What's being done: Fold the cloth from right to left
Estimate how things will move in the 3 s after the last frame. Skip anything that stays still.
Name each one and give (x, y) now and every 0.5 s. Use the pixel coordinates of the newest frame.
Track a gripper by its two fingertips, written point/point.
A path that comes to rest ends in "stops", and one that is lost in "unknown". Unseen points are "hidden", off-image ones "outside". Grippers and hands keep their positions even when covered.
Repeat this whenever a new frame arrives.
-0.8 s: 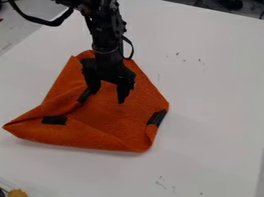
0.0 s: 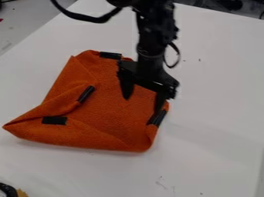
black robot gripper: (127, 99)/(156, 113) (139, 103)/(170, 116) (151, 107)/(184, 120) (160, 112)/(191, 124) (155, 121)/(175, 127) (157, 124)/(166, 125) (140, 106)/(146, 107)

